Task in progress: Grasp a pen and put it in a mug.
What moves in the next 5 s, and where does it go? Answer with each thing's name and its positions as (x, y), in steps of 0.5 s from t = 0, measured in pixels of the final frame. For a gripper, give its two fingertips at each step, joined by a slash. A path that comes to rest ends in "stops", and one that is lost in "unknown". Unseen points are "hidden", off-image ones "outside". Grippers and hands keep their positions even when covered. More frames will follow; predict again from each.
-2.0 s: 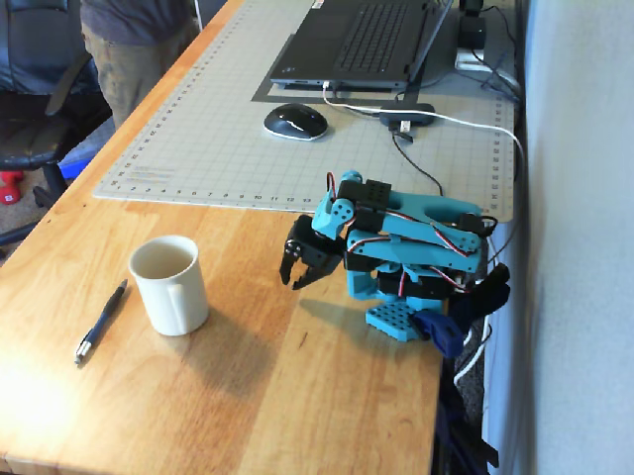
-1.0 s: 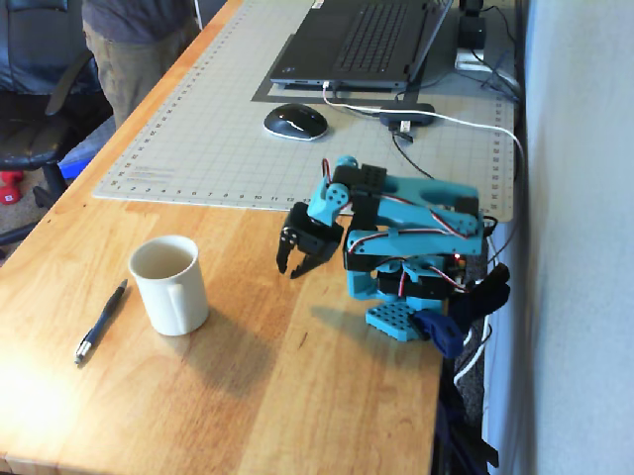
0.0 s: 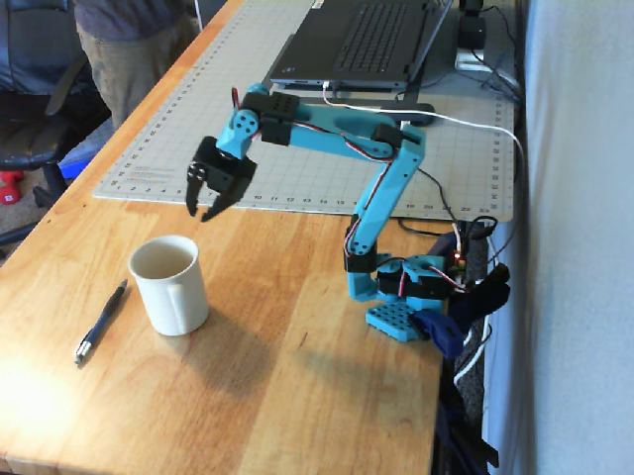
black robot gripper: (192, 215)/(202, 220) (129, 215)/(138, 221) (96, 234)/(105, 240) (93, 251)/(102, 257) (96, 267)/(105, 272) (108, 272)/(116, 277) (100, 285)/(108, 290) (45, 237)/(51, 243) (39, 318)/(47, 324) (47, 327)/(52, 334) (56, 291)/(57, 300)

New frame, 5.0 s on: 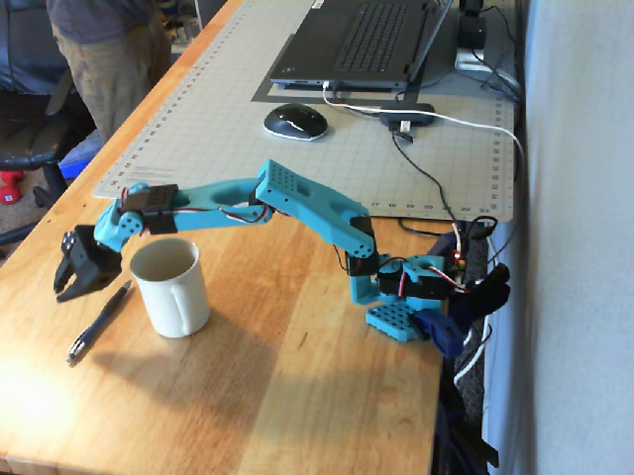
blue and black pen: (99, 323) (99, 323) (99, 323) (100, 323) (102, 324) (104, 324) (115, 326) (129, 327) (135, 327) stops
white mug: (170, 287) (170, 287) (170, 287) (174, 288) (180, 291) (186, 293) stops
black robot gripper: (56, 291)/(57, 300) (72, 282)/(76, 294) (87, 273)/(94, 287) (95, 269)/(104, 289) (98, 269)/(109, 296) (101, 268)/(114, 302) (104, 276)/(115, 310) (106, 285)/(114, 318) (107, 290)/(114, 322) (108, 293)/(113, 324) (108, 296)/(113, 326)

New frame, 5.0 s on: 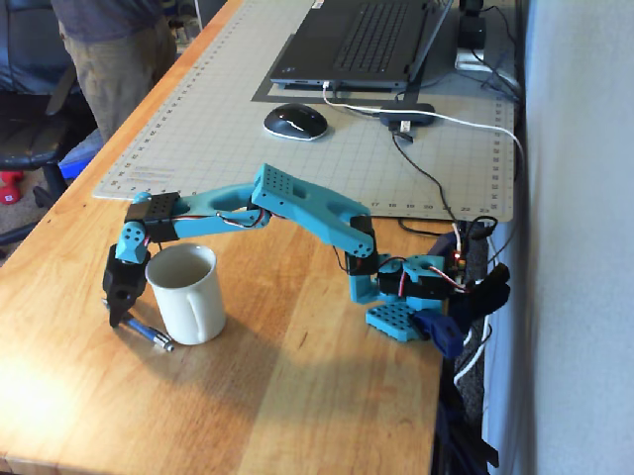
blue and black pen: (138, 326) (137, 326) (144, 314) (80, 245) (54, 205) (75, 181) (116, 185) (163, 208) (192, 226) (204, 255) (202, 252)
white mug: (187, 294) (191, 291) (213, 274) stops
black robot gripper: (108, 296)/(113, 326) (109, 313)/(111, 325) (111, 310)/(111, 319) (49, 229)/(48, 237) (27, 180)/(26, 188) (49, 154)/(49, 163) (92, 160)/(91, 168) (140, 185)/(138, 194) (168, 204)/(166, 213) (179, 189)/(169, 215) (187, 181)/(187, 198)

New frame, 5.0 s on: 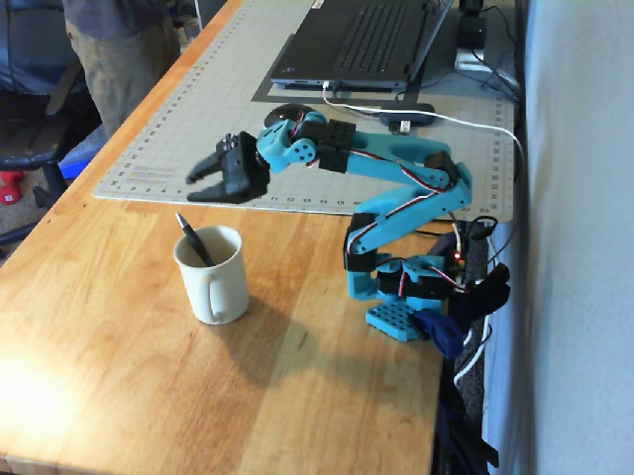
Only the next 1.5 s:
black robot gripper: (187, 181)/(187, 198) (220, 208)/(223, 221) (253, 236)/(259, 245) (286, 263)/(295, 268)

